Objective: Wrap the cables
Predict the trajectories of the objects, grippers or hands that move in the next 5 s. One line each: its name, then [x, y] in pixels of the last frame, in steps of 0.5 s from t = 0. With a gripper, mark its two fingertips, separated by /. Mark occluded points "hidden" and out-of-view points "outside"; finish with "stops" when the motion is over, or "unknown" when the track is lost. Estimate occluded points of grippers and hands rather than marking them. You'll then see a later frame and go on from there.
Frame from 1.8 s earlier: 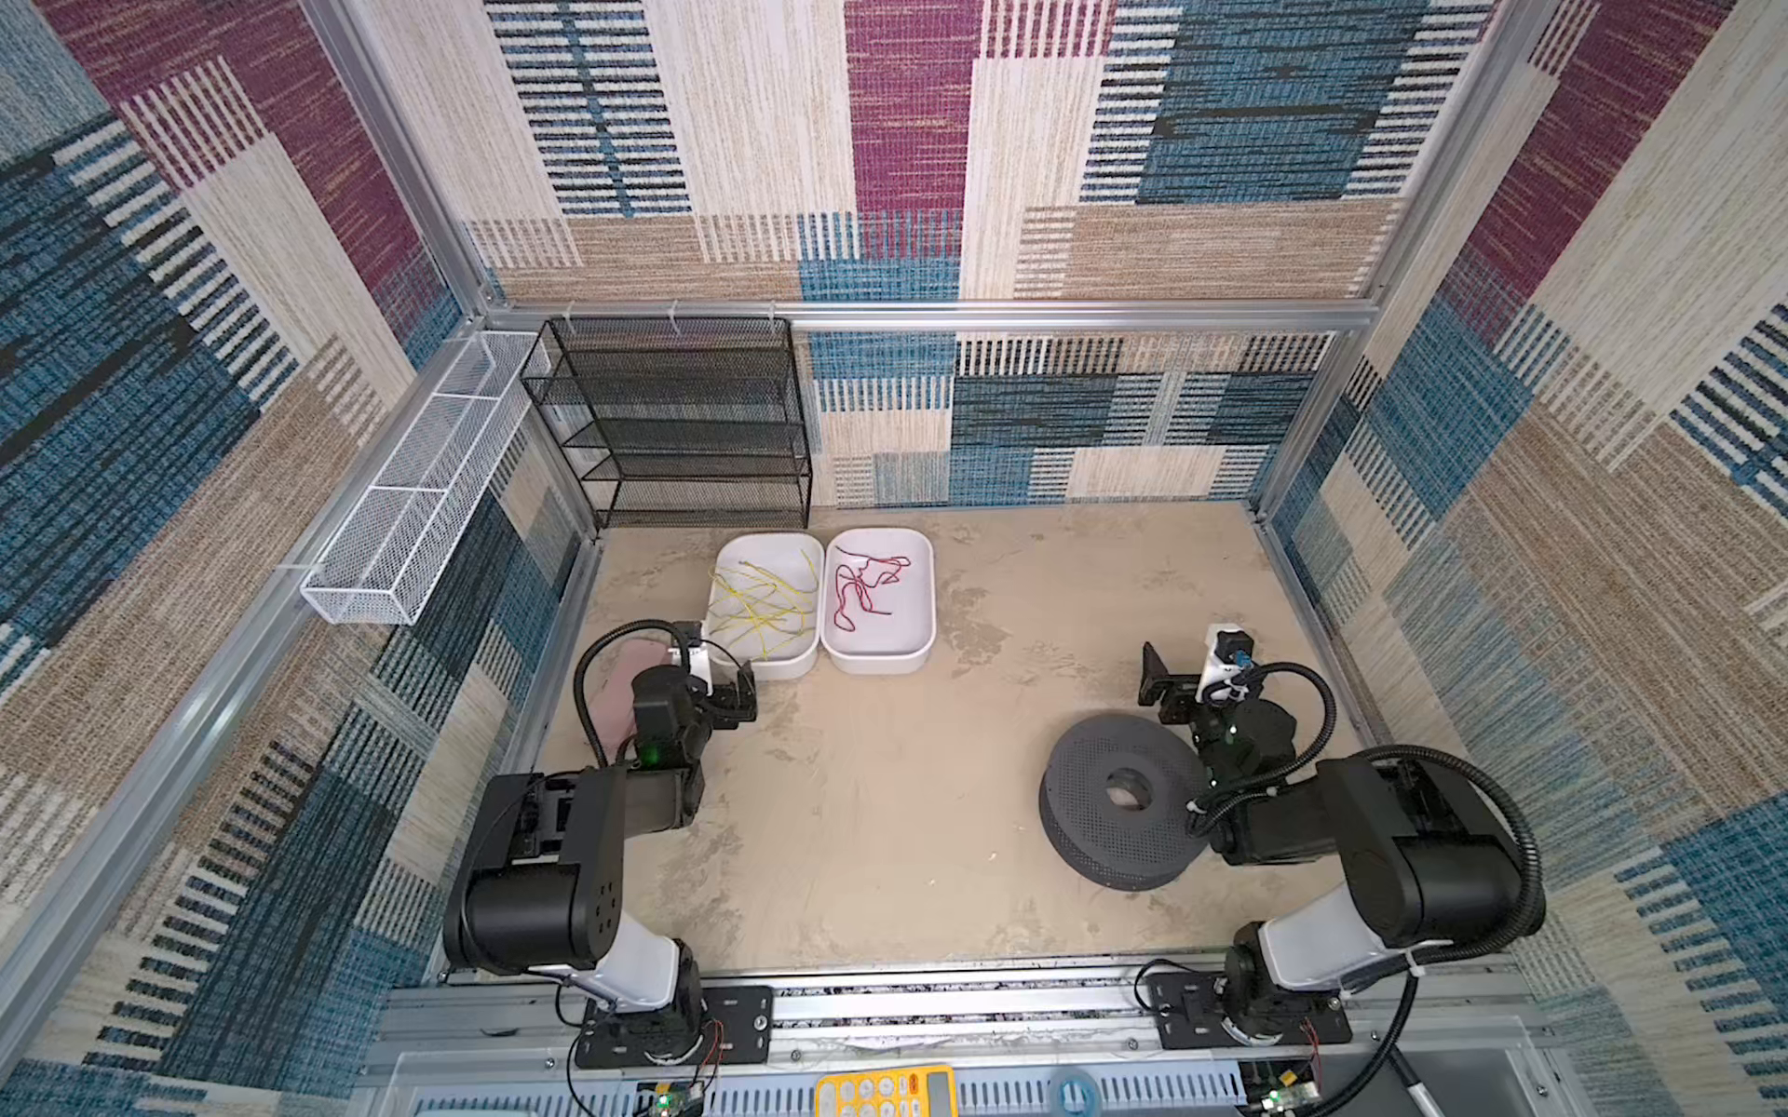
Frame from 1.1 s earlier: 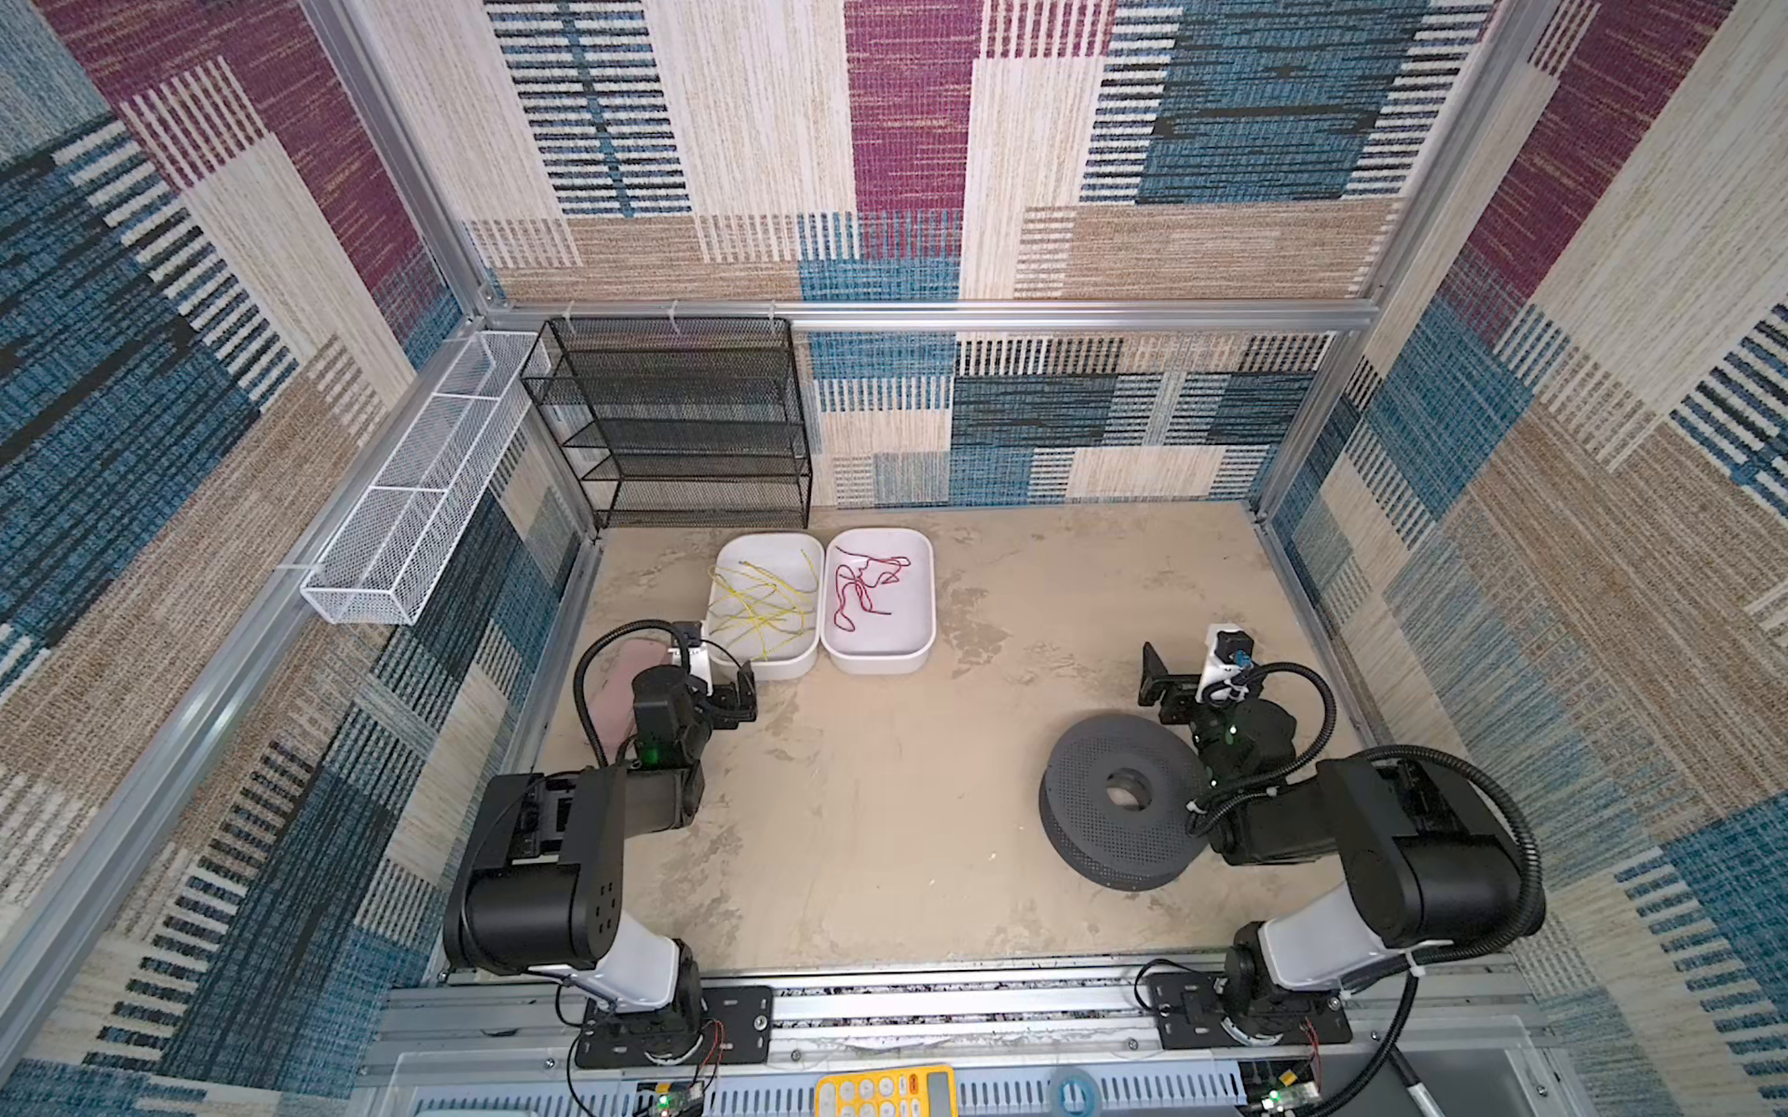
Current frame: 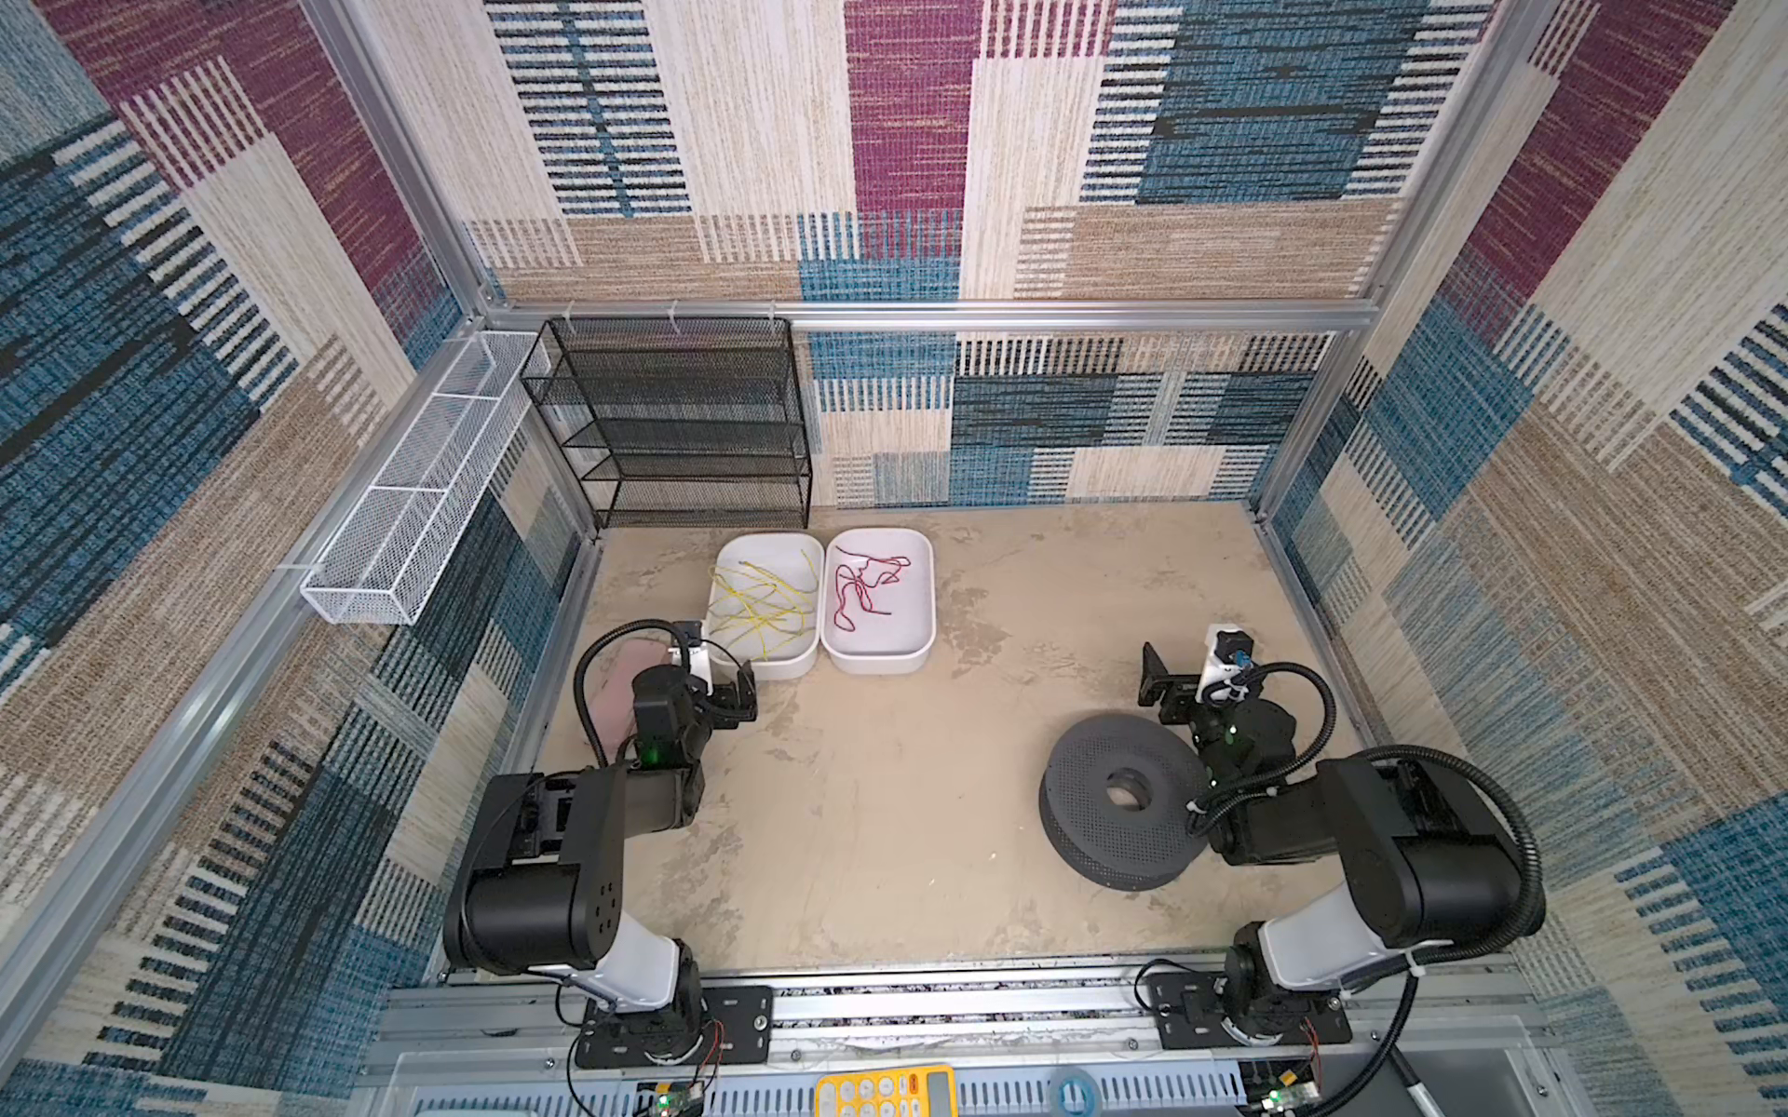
dark grey spool: [1126, 799] [1126, 799] [1126, 799] [1126, 799] [1126, 799] [1126, 799] [1076, 781] [1014, 758] [972, 743] stops
robot's left gripper: [680, 666]/[748, 666] [661, 630]/[734, 630] [609, 619]/[685, 595] [707, 650]/[747, 631] [823, 707]/[861, 693] [812, 694]/[852, 679] [801, 695]/[843, 679] [794, 676]/[839, 659] [789, 671]/[836, 654] [775, 666]/[832, 647] [759, 651]/[807, 636]
robot's right gripper: [1149, 646]/[1219, 645] [1148, 644]/[1218, 643] [1177, 482]/[1241, 500] [1145, 638]/[1183, 659] [1102, 748]/[1139, 765] [1086, 771]/[1122, 788] [1033, 749]/[1066, 763] [947, 726]/[979, 733] [918, 728]/[951, 733] [927, 720]/[960, 724] [941, 682]/[979, 682]

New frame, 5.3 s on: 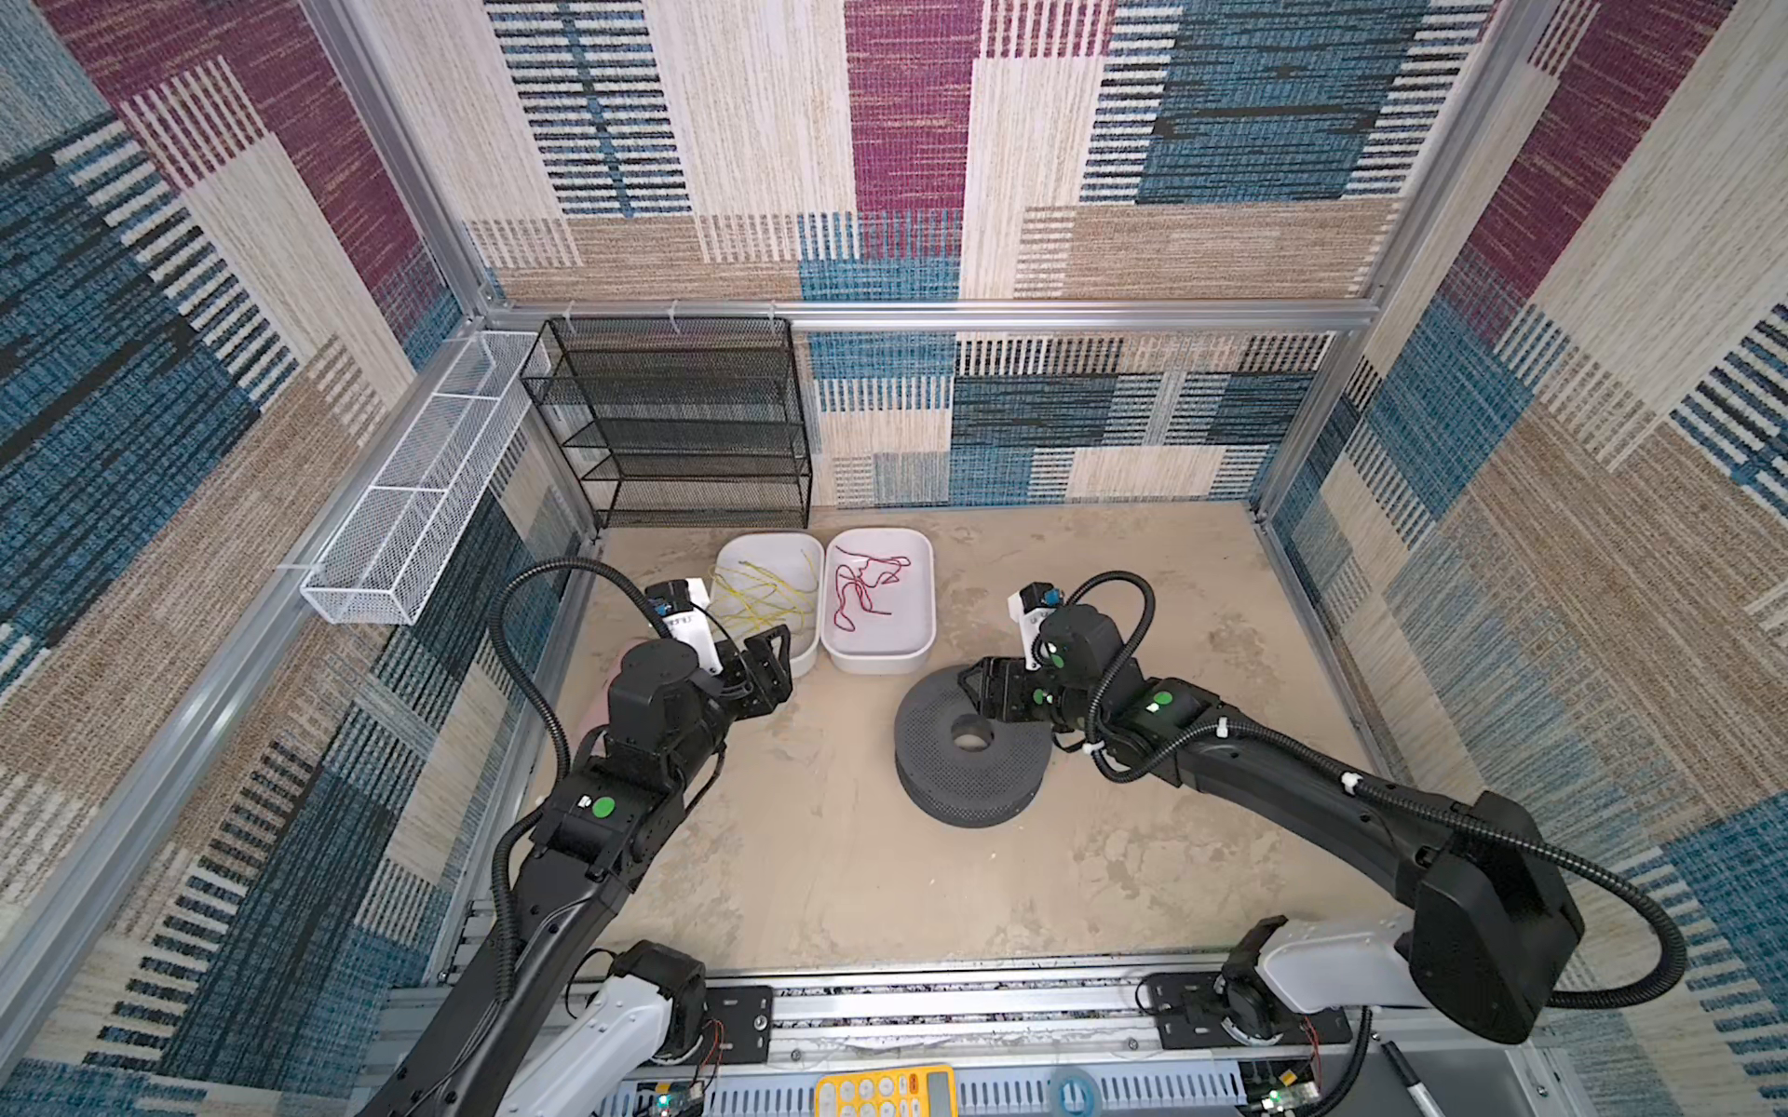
robot's left gripper: [733, 644]/[786, 631] [715, 634]/[784, 611] [727, 644]/[750, 623] [739, 642]/[759, 617] [720, 639]/[738, 611] [710, 628]/[719, 611] [713, 615]/[713, 613] [707, 583]/[709, 575] [730, 626]/[735, 599] [733, 627]/[736, 603] [720, 642]/[723, 619]
robot's right gripper: [958, 679]/[1001, 678] [989, 684]/[1035, 684] [999, 692]/[1045, 692] [1002, 701]/[1048, 701] [1002, 705]/[1047, 705] [1004, 713]/[1048, 715] stops

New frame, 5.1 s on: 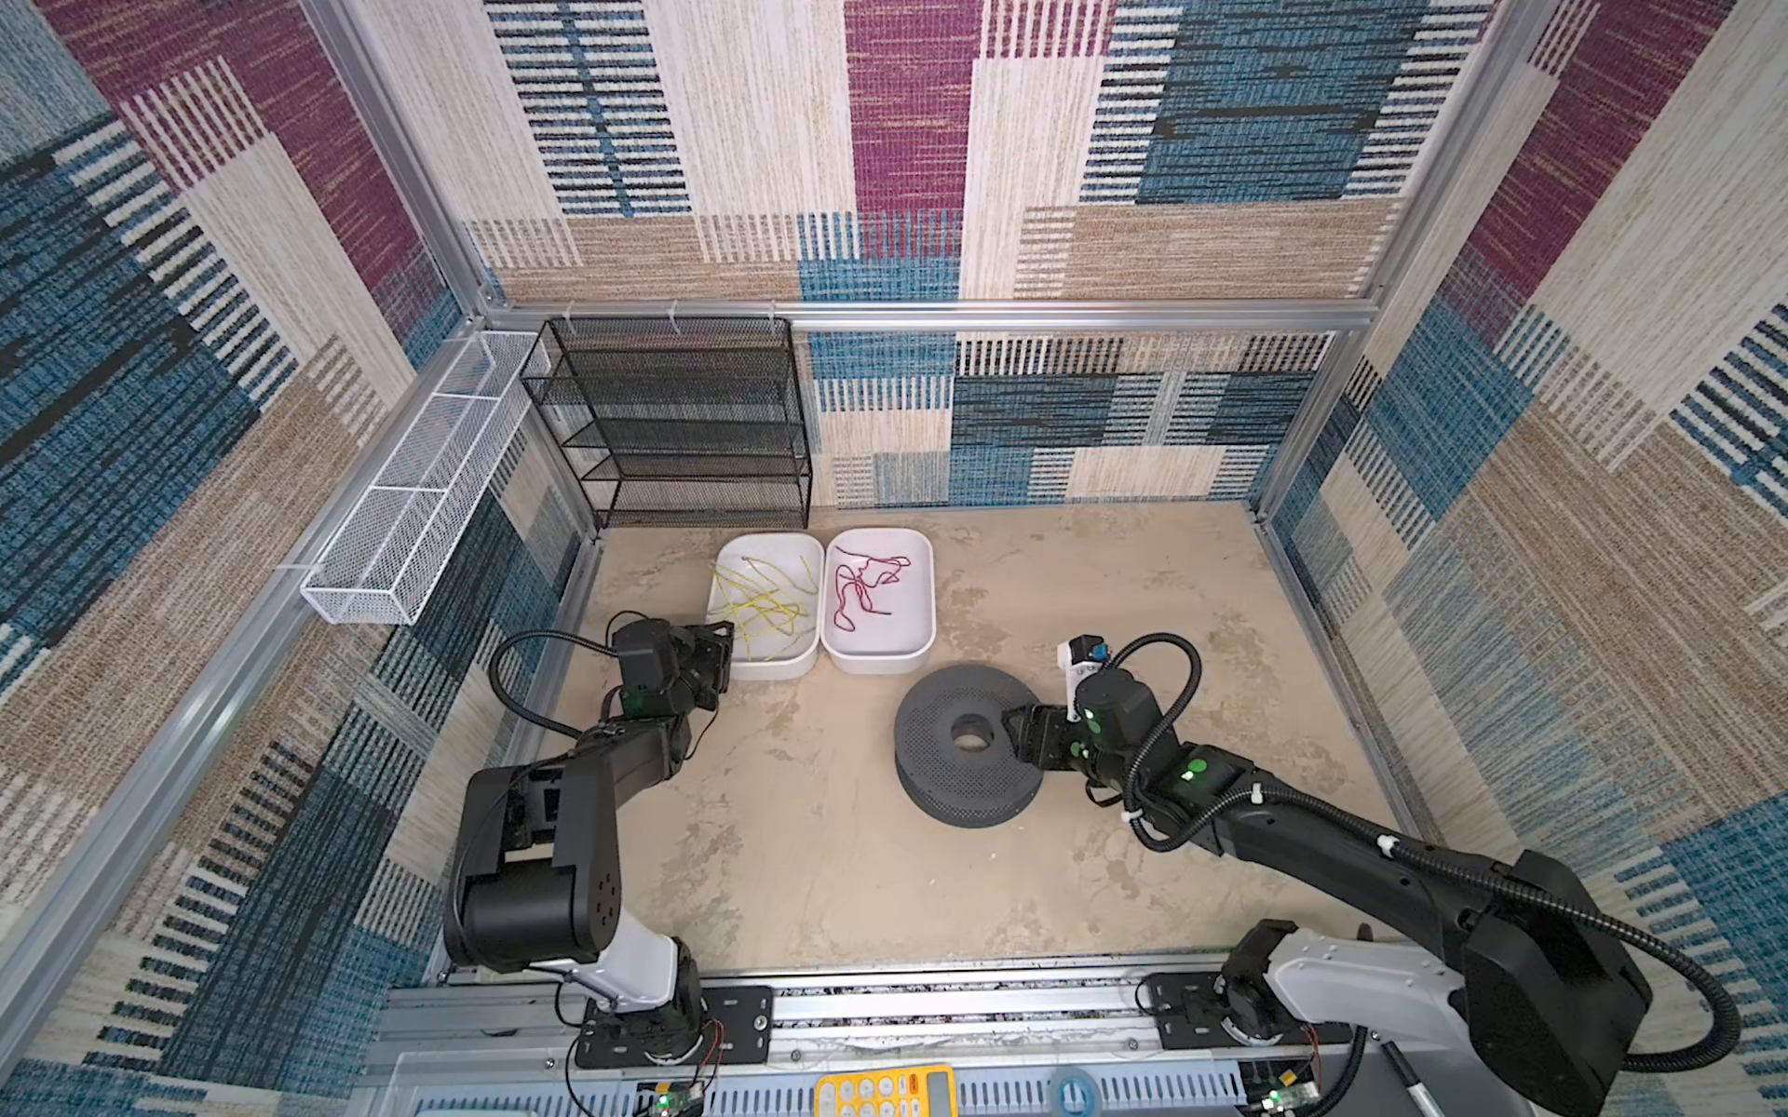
yellow cable: [760, 598] [760, 598] [757, 585] [747, 559] [743, 564] [740, 566] [724, 534] [720, 500] [804, 551] [871, 594] [876, 599]
robot's left gripper: [726, 646]/[729, 623] [730, 633]/[732, 618] [725, 605]/[725, 604] [706, 532]/[707, 531] [725, 581]/[727, 579] [709, 528]/[711, 527] [720, 543]/[722, 543] [688, 509]/[690, 508] [799, 570]/[800, 571] [847, 600]/[848, 601] [866, 615]/[867, 615]
robot's right gripper: [1003, 717]/[1048, 720] [998, 710]/[1042, 713] [997, 707]/[1042, 711] [1001, 713]/[1045, 716] [998, 713]/[1042, 716] [995, 715]/[1038, 716] [994, 717]/[1036, 718] [991, 716]/[1033, 716] [981, 650]/[1019, 643] [959, 617]/[989, 605] [894, 621]/[921, 607]

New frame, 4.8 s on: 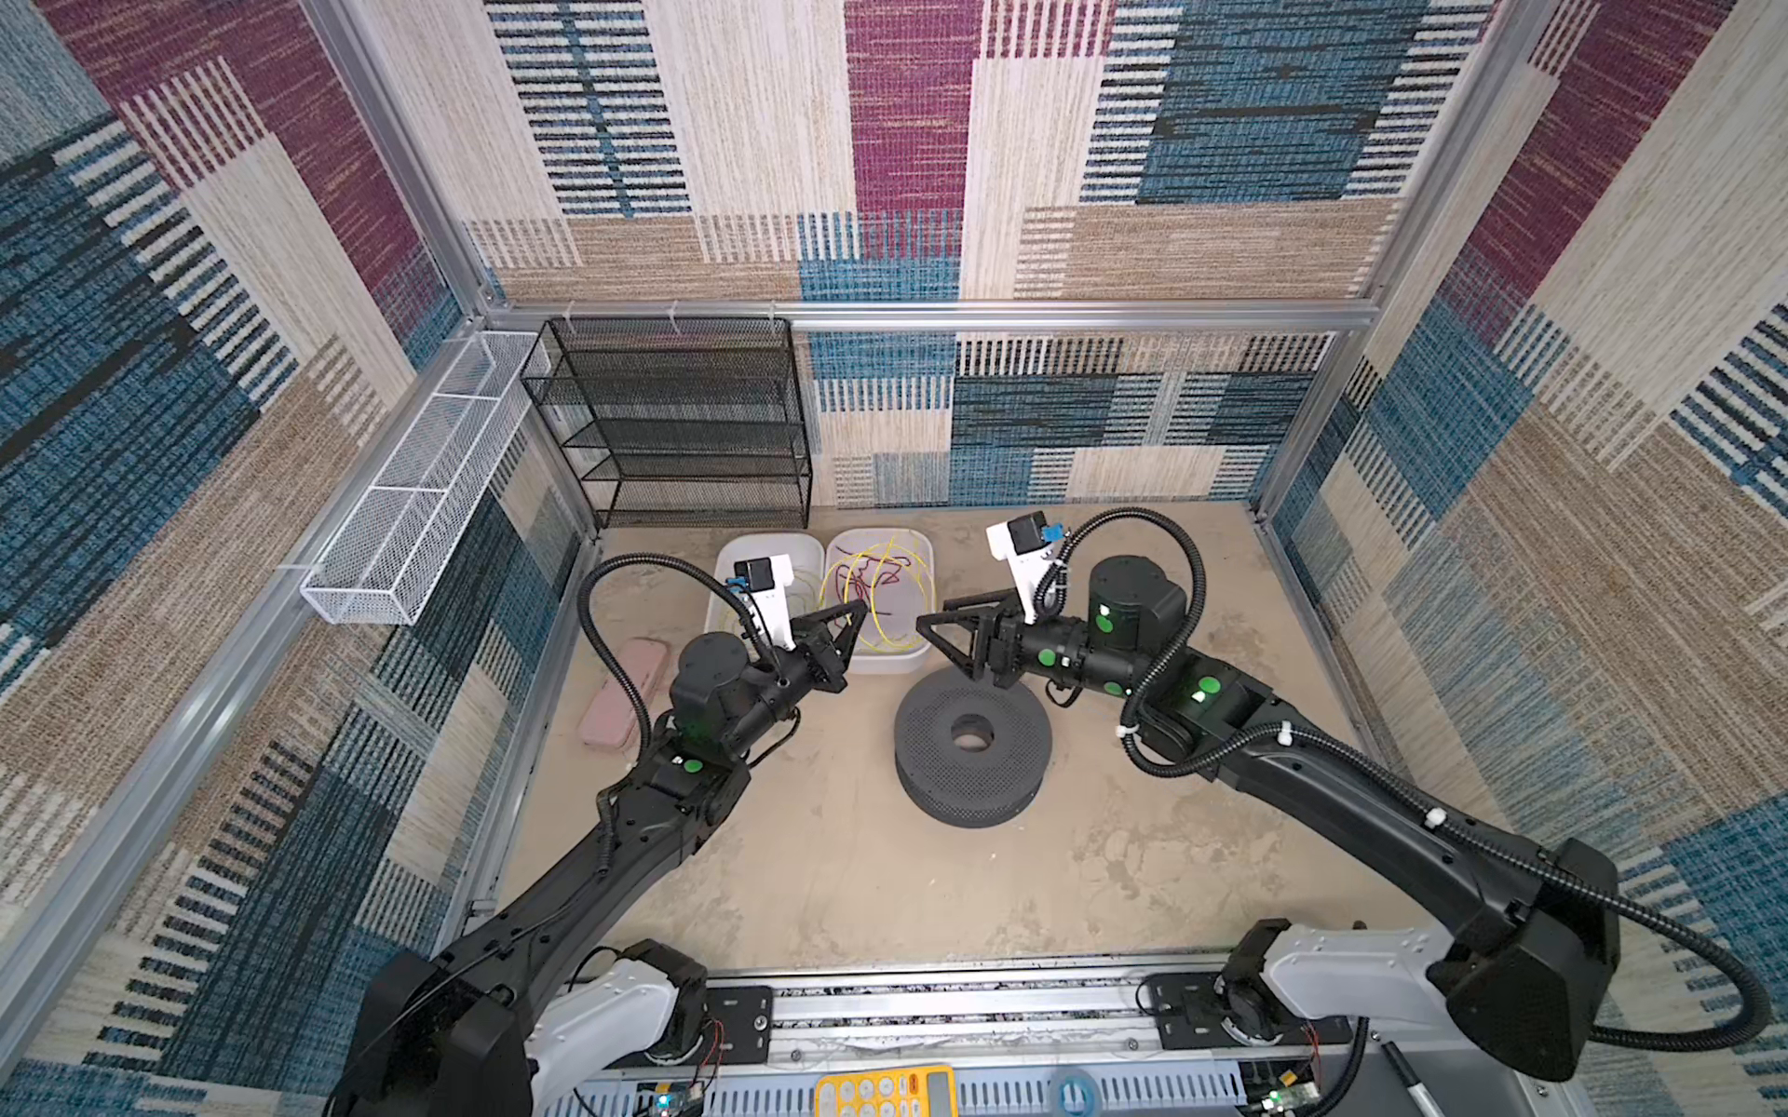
yellow cable: [877, 600] [874, 598] [872, 595] [912, 582] [950, 569] [978, 551] [1008, 542] [1036, 544] [1041, 533] [1058, 521] [1070, 517]
robot's left gripper: [863, 605]/[864, 605] [859, 616]/[860, 616] [855, 611]/[857, 611] [856, 620]/[858, 620] [866, 640]/[868, 641] [891, 663]/[893, 663] [940, 678]/[941, 679] [982, 682]/[983, 683] [977, 691]/[981, 694] [972, 659]/[974, 660] [982, 619]/[983, 619]
robot's right gripper: [918, 624]/[942, 609] [870, 632]/[897, 619] [890, 619]/[901, 615] [961, 585]/[963, 585] [1044, 551]/[1045, 551] [1071, 491]/[1072, 491] [1099, 406]/[1100, 407] [1121, 361]/[1122, 362] [1109, 406]/[1110, 406] [1091, 441]/[1103, 452] [1078, 538]/[1099, 549]

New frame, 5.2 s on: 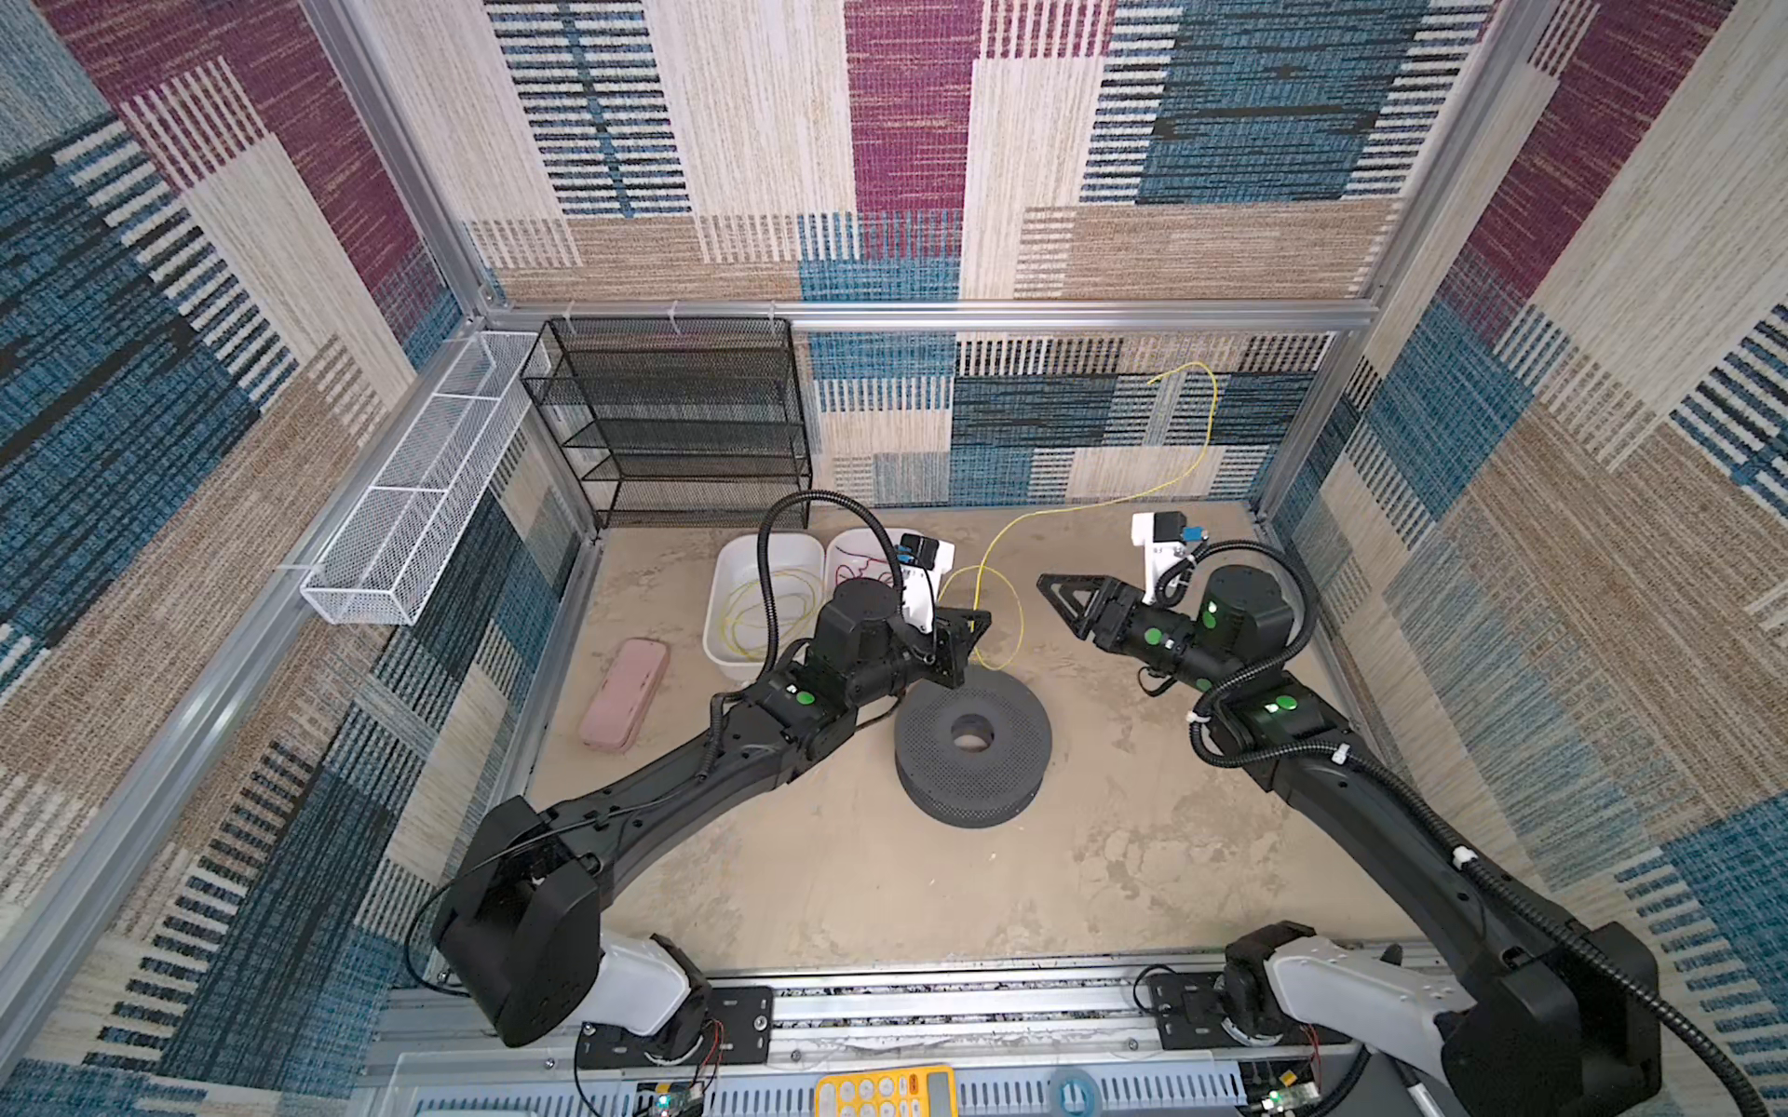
yellow cable: [1070, 517] [1067, 517] [1068, 518] [1077, 514] [1079, 506] [1084, 518] [1084, 529] [1084, 531] [1083, 535] [1061, 566] [1022, 604]
robot's left gripper: [988, 618]/[990, 618] [984, 611]/[986, 611] [995, 617]/[996, 617] [1000, 626]/[1002, 626] [1000, 629]/[1002, 630] [943, 609]/[975, 619] [922, 610]/[961, 616] [959, 619]/[977, 623] [964, 633]/[967, 634] [918, 624]/[920, 624] [900, 622]/[901, 622]
robot's right gripper: [1042, 579]/[1062, 586] [1041, 563]/[1063, 566] [983, 588]/[998, 595] [981, 590]/[985, 592] [983, 591]/[983, 592] [997, 588]/[998, 588] [1007, 607]/[1008, 607] [1008, 609]/[1008, 610] [1008, 607]/[1009, 608] [1054, 601]/[1055, 602] [1099, 589]/[1100, 590]

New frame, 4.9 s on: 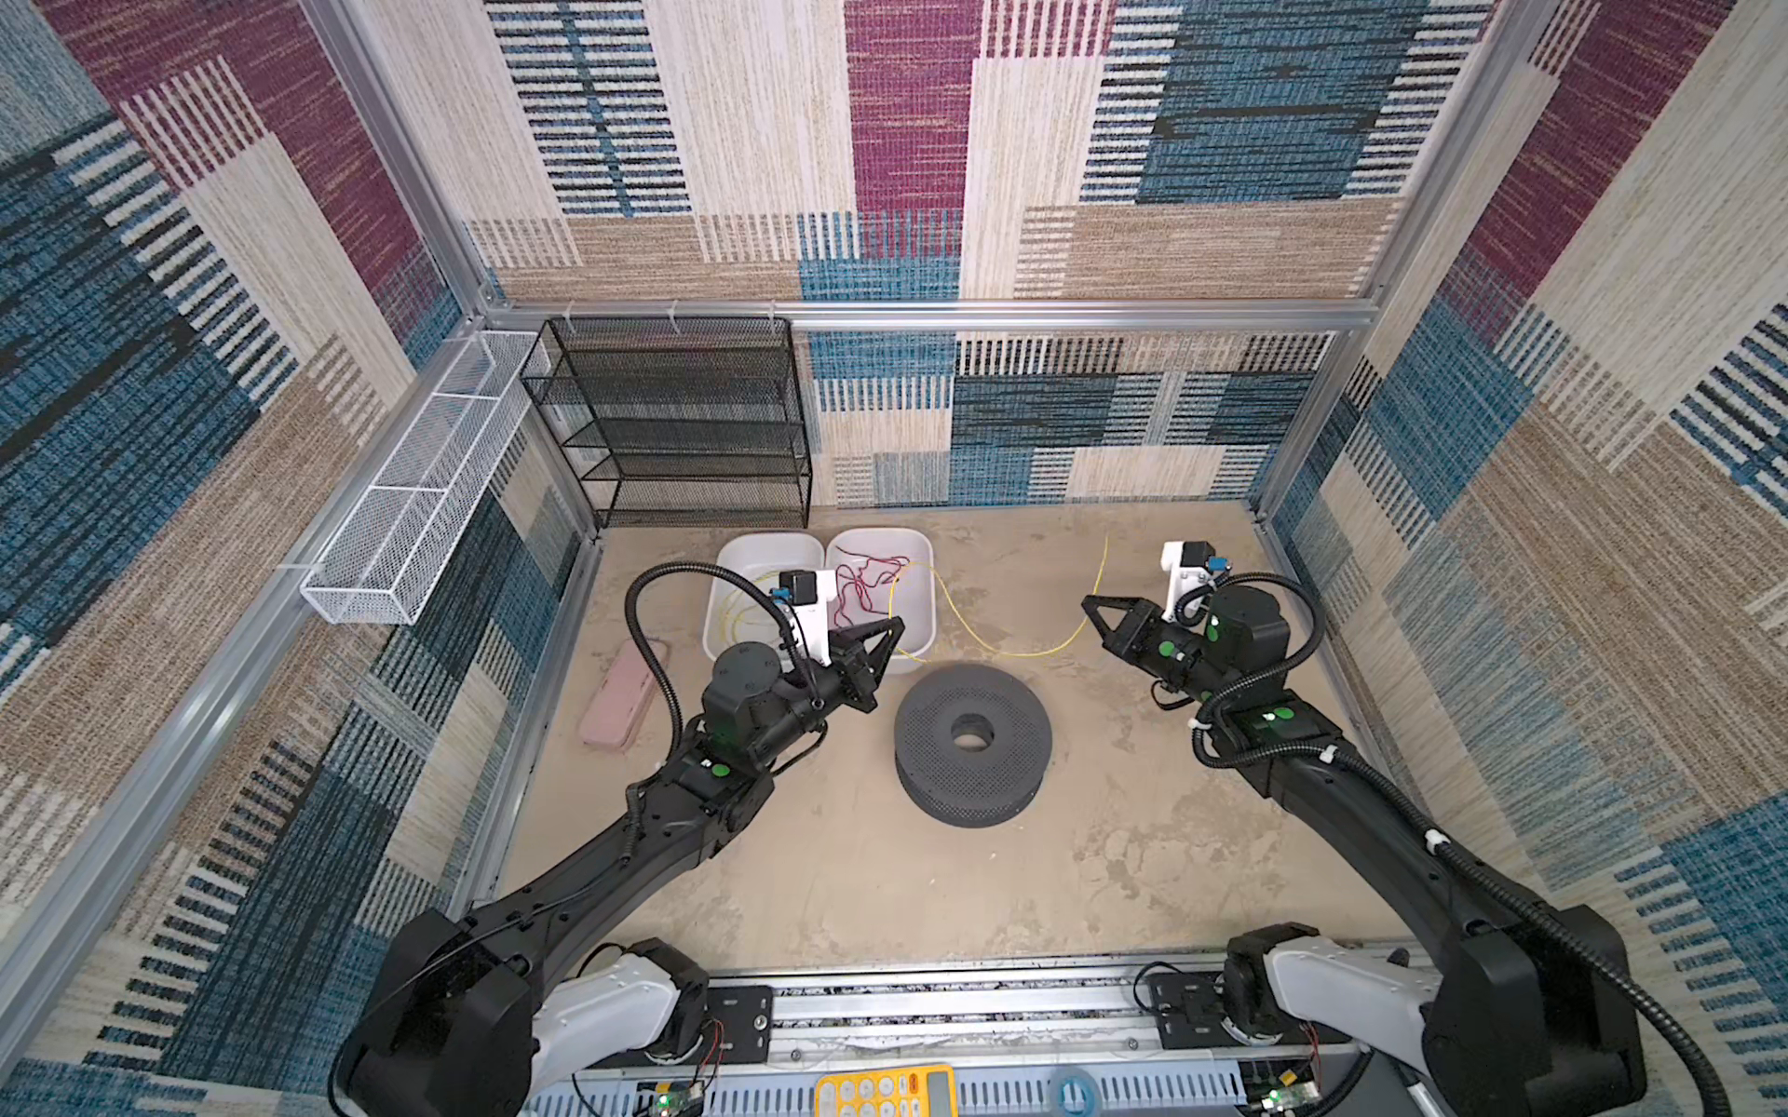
yellow cable: [1020, 614] [1034, 561] [1038, 554] [1034, 564] [1059, 604] [1056, 581] [1062, 560] [1073, 545] [1087, 575] stops
robot's left gripper: [898, 622]/[900, 623] [907, 634]/[909, 635] [923, 671]/[924, 672] [921, 689]/[922, 690] [919, 670]/[921, 671] [916, 658]/[917, 658] [923, 661]/[925, 661] [920, 665]/[930, 666] [906, 700]/[937, 708] [905, 689]/[940, 699] [912, 652]/[944, 666]
robot's right gripper: [1086, 601]/[1087, 602] [1143, 499]/[1143, 500] [1176, 447]/[1176, 448] [1147, 447]/[1147, 448] [1137, 523]/[1139, 553] [1105, 494]/[1111, 518] [959, 585]/[969, 609] [933, 594]/[934, 596] [946, 573]/[946, 574] stops

